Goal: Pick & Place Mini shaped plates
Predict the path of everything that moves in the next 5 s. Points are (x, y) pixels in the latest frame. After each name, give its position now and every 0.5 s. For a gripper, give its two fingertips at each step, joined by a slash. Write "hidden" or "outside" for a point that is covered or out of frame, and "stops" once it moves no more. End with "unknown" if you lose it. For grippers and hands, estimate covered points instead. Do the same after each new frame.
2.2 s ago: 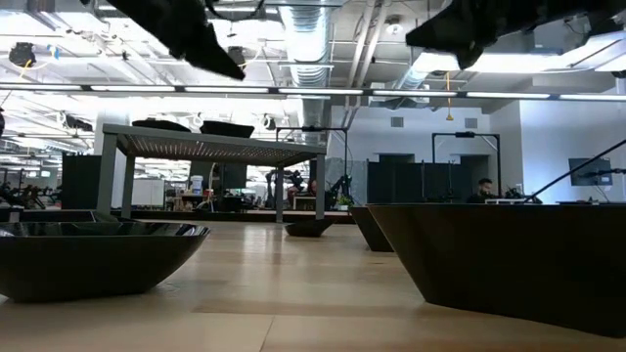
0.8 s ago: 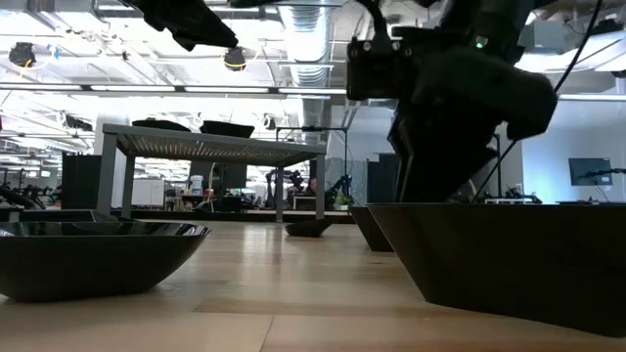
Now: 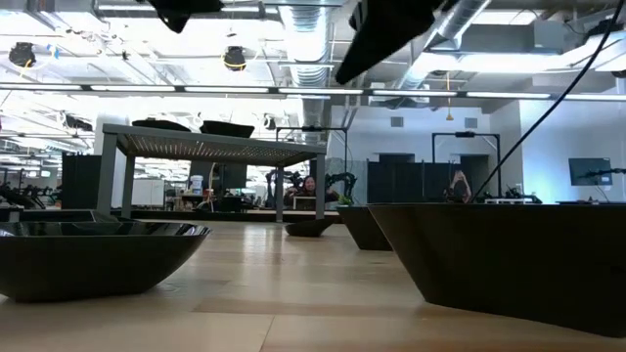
black faceted mini bowl: (384, 228) (384, 228) (397, 227) (363, 183) (318, 127) (296, 116) (280, 116) (273, 100) (268, 72) (248, 65) (228, 92)
robot's left gripper: (221, 8)/outside outside outside (197, 4)/outside (266, 97)/(245, 96) (271, 104)/(254, 103) (260, 100)/(259, 100) (277, 104)/(277, 104) (275, 41)/(275, 41) (259, 56)/(259, 56) (233, 90)/(234, 90)
robot's right gripper: (340, 79)/(340, 79) (405, 213)/(391, 210) (407, 247)/(401, 243) (359, 131)/(358, 132) (301, 117)/(301, 117) (289, 111)/(289, 112) (289, 116)/(283, 114) (337, 120)/(325, 111) (391, 99)/(385, 87) (398, 102)/(391, 91) (399, 104)/(394, 96)

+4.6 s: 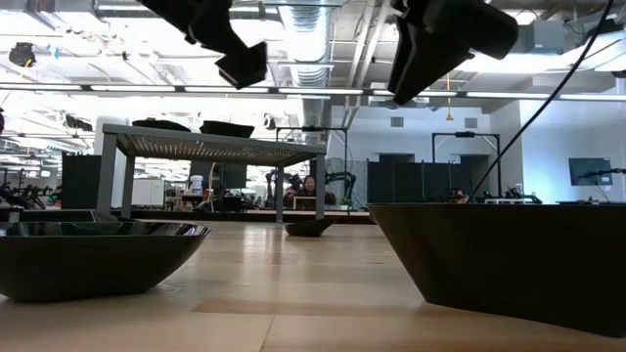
black faceted mini bowl: (243, 66) (224, 99) (224, 113) (225, 120) (226, 127) stops
black faceted mini bowl: hidden hidden hidden hidden hidden hidden hidden hidden hidden (454, 183) (417, 162)
robot's left gripper: (252, 57)/(252, 57) (233, 90)/(234, 90) (233, 105)/(233, 105) (232, 106)/(234, 108) (251, 69)/(254, 68) (243, 19)/(242, 14) (246, 29)/(245, 25) (246, 29)/(245, 25) (245, 30)/(245, 25) (245, 30)/(244, 25) (252, 10)/(239, 1)
robot's right gripper: (397, 102)/(391, 92) (398, 104)/(394, 96) (395, 103)/(391, 95) (395, 103)/(391, 95) (395, 102)/(391, 95) (443, 22)/(439, 22) (482, 159)/(481, 162) (463, 170)/(464, 172) (473, 233)/(473, 230) (473, 222)/(473, 221) (377, 76)/(376, 76)

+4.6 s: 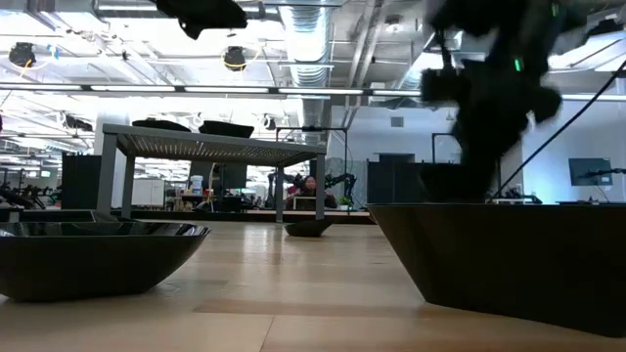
black faceted mini bowl: (454, 183) (408, 157) (362, 131) (316, 106) (307, 102) (302, 95) (295, 88) (257, 42) (223, 65) (227, 92) (220, 114)
robot's left gripper: (245, 24)/(243, 18) (263, 31)/(250, 23) (289, 111)/(274, 106) (285, 100)/(273, 97) (277, 98)/(276, 98) (278, 94)/(277, 94) (286, 105)/(286, 105) (270, 42)/(270, 42) (227, 63)/(227, 63) (234, 93)/(234, 93) (219, 112)/(220, 112)
robot's right gripper: (456, 195)/(456, 195) (368, 88)/(368, 89) (332, 108)/(331, 109) (325, 102)/(325, 103) (316, 92)/(313, 96) (307, 39)/(299, 54) (383, 29)/(372, 40) (404, 37)/(392, 45) (405, 31)/(395, 39) stops

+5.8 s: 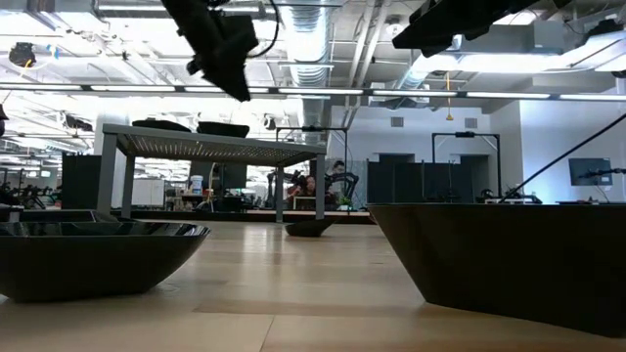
black faceted mini bowl: (523, 262) (523, 262) (523, 262) (523, 262) (512, 257) (479, 237) (330, 182) (323, 175) (323, 168) (318, 160) (313, 152)
robot's left gripper: (241, 100)/(246, 100) (264, 84)/(264, 79) (253, 81)/(250, 75) (258, 77)/(254, 71) (259, 75)/(256, 69) (253, 46)/(244, 39) (260, 76)/(242, 72) (292, 142)/(277, 148) (293, 144)/(282, 150) (287, 82)/(277, 85) (288, 131)/(278, 138)
robot's right gripper: (406, 31)/(395, 39) (382, 59)/(374, 69) (407, 98)/(404, 116) (516, 166)/(513, 190) (509, 220)/(506, 230) (438, 210)/(438, 211) (331, 162)/(331, 162) (330, 162)/(330, 162) (334, 160)/(334, 161) (333, 161)/(334, 162) (326, 153)/(327, 154)

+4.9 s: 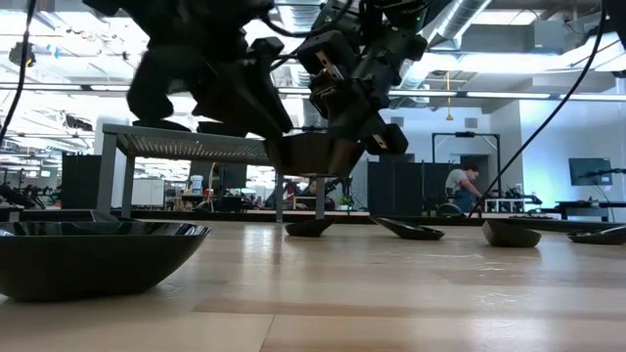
black faceted mini bowl: (314, 154) (310, 142) (307, 135) (306, 133) (302, 134) (298, 131) (295, 124) (292, 117) (259, 110) (225, 103) (223, 117)
robot's left gripper: (288, 128)/(279, 135) (288, 132)/(278, 139) (282, 136)/(281, 136) (281, 136)/(281, 136) (281, 136)/(281, 136) (282, 136)/(281, 137) (279, 136)/(279, 136) (277, 115)/(276, 115) (239, 39)/(239, 39) (225, 99)/(225, 99) (223, 118)/(224, 119)
robot's right gripper: (326, 154)/(327, 154) (323, 143)/(323, 144) (316, 141)/(317, 142) (312, 141)/(312, 142) (309, 144)/(310, 145) (305, 140)/(306, 142) (297, 125)/(302, 143) (376, 90)/(379, 109) (382, 73)/(378, 87) (348, 103)/(348, 111) (348, 106)/(348, 114)

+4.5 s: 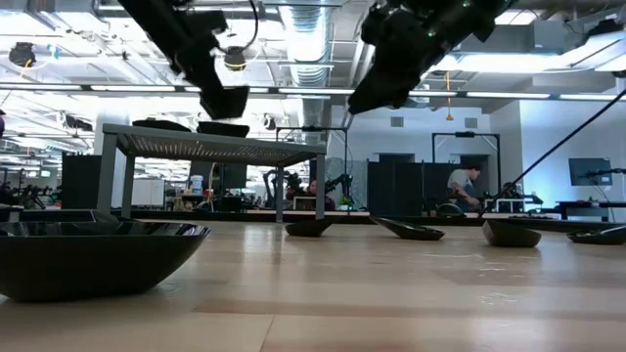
black faceted mini bowl: (225, 103) (223, 117) (221, 129) stops
robot's left gripper: (225, 99)/(225, 99) (223, 118)/(224, 119) (231, 70)/(231, 68) (226, 45)/(222, 40) stops
robot's right gripper: (348, 103)/(348, 111) (348, 106)/(348, 114) (349, 90)/(348, 102) (337, 60)/(337, 78) (418, 137)/(409, 151) (444, 164)/(436, 175) (606, 118)/(607, 132) outside outside outside outside

